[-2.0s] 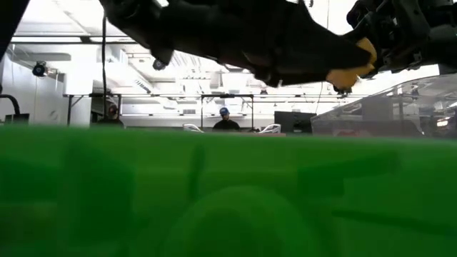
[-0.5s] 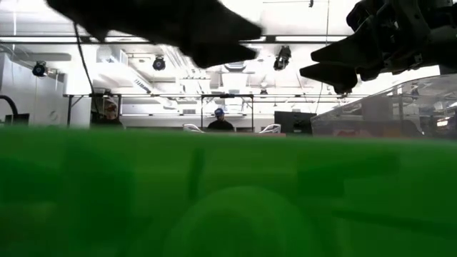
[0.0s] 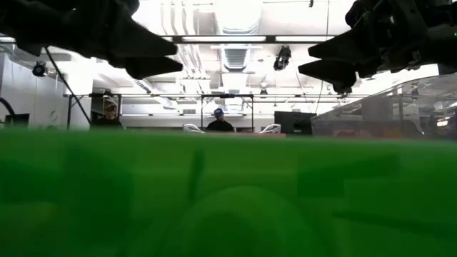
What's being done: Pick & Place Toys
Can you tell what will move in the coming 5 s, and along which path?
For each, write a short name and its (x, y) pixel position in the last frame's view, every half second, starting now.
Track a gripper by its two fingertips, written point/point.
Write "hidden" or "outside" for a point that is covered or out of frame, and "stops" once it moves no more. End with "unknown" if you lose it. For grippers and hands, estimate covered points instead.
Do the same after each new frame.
robot's left gripper: (182, 66)/(175, 51) (164, 85)/(155, 73) (165, 84)/(156, 73) (165, 84)/(162, 73) (148, 106)/(163, 101) (126, 128)/(145, 127) (132, 132)/(145, 128) (144, 91)/(130, 61) (151, 77)/(109, 45) (146, 34)/outside (96, 53)/outside
robot's right gripper: (307, 53)/(298, 70) (284, 53)/(282, 68) (294, 85)/(296, 90) (294, 127)/(296, 122) (252, 86)/(259, 89) (234, 1)/(240, 20) (260, 11)/(258, 30) (262, 17)/(259, 34) (267, 5)/(262, 25) outside/(266, 19) outside/(274, 13)

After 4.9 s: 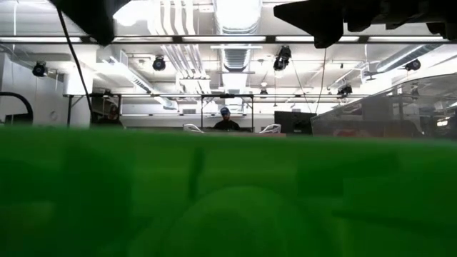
long green toy block: (228, 196) (228, 196) (228, 196) (228, 196) (228, 196) (228, 196) (228, 196) (228, 196) (228, 196) (187, 193) (146, 196)
robot's left gripper: (111, 41)/outside (71, 98)/outside (62, 135)/outside (70, 151)/outside (101, 167)/outside (134, 155)/(69, 187) (130, 91)/(51, 69) (72, 45)/outside (37, 85)/outside outside (85, 176)/outside
robot's right gripper: outside/(273, 13) outside/(274, 16) outside/(274, 17) outside/(274, 17) outside/(274, 18) outside/(274, 18) outside/(274, 18) outside/(274, 19) (281, 6)/(276, 32) (287, 4)/(285, 30) (288, 3)/(287, 29)

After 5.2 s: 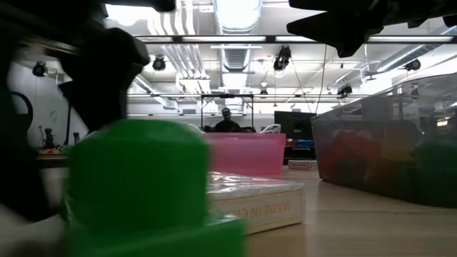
long green toy block: (145, 201) (136, 202) (127, 203) (139, 164) (151, 126) (181, 52) (205, 29) (242, 32) (293, 31) (343, 35) (358, 42)
white playing card box: (213, 202) (215, 201) (216, 201) (210, 196) (203, 191) stops
robot's left gripper: (124, 159)/(44, 209) (157, 147)/(77, 198) (188, 151)/(90, 204) (148, 187)/(112, 206) (135, 143)/(103, 155) (179, 71)/(159, 71) (199, 52)/(194, 47) (220, 58)/(218, 53) (253, 51)/(253, 46) (332, 61)/(336, 57) (345, 71)/(350, 67)
robot's right gripper: (288, 3)/(287, 29) (288, 5)/(287, 29) (288, 4)/(286, 28) (291, 2)/(288, 27) (291, 3)/(288, 28) (291, 4)/(288, 29) outside/(278, 4) outside/(292, 7) (317, 19)/(314, 28) (322, 14)/(321, 22) (321, 20)/(319, 27)

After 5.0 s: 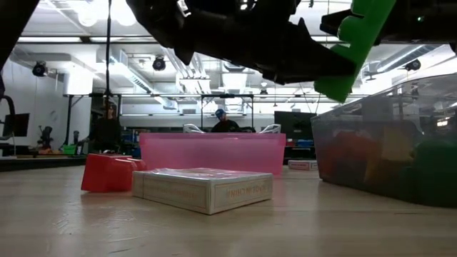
yellow toy block: (388, 153) (386, 166) (386, 173) stops
long green toy block: (358, 42) (436, 158) (443, 169) stops
red toy block: (113, 173) (113, 173) (113, 173) (113, 173) (113, 173) (113, 173) (113, 173) (113, 173) (113, 174) (111, 174) (104, 166)
robot's left gripper: (345, 71)/(350, 67) (342, 77)/(348, 73) (333, 54)/(337, 45) (241, 84)/(233, 78) (183, 100)/(163, 102) (172, 107)/(136, 108) (152, 111)/(91, 119) (144, 143)/(75, 165) (153, 159)/(79, 187) (144, 170)/(77, 193) (125, 172)/(104, 180)
robot's right gripper: (321, 20)/(319, 27) (320, 22)/(318, 29) (319, 26)/(317, 33) stops

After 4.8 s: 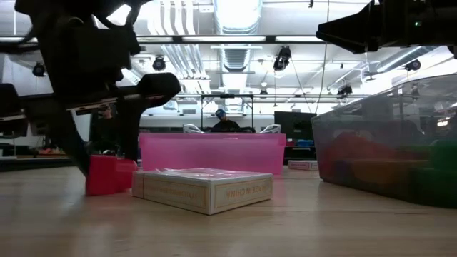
red toy block: (110, 175) (102, 151) (146, 107) (257, 34) (336, 50) (367, 60) (370, 62) (368, 49) (393, 134) (401, 142) (401, 142)
robot's left gripper: (131, 173)/(94, 185) (118, 174)/(114, 175) (156, 126)/(155, 127) (267, 47)/(267, 47) (346, 70)/(346, 70) (364, 84)/(366, 86) (356, 84)/(365, 85) (344, 75)/(359, 68) (341, 88)/(354, 87) (331, 96)/(342, 96) (336, 64)/(352, 56)

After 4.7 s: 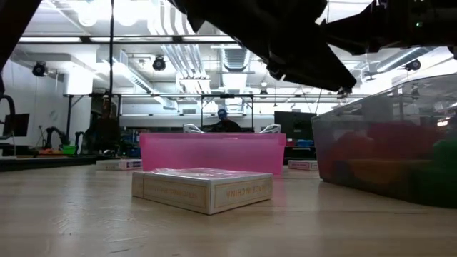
robot's left gripper: (336, 84)/(349, 81) (304, 47)/(315, 36) (209, 49)/(212, 42) (178, 55)/(181, 50) (177, 63)/(178, 60) (176, 65)/(178, 62) (176, 67)/(177, 64) (176, 67)/(177, 65) stops
robot's right gripper: (318, 29)/(315, 36) (316, 34)/(313, 40) (312, 43)/(311, 49) (293, 90)/(295, 89) (298, 121)/(294, 110) (302, 131)/(296, 118) (312, 117)/(301, 93) (312, 116)/(306, 95) (322, 133)/(311, 114) (322, 145)/(309, 138) (322, 158)/(304, 152)

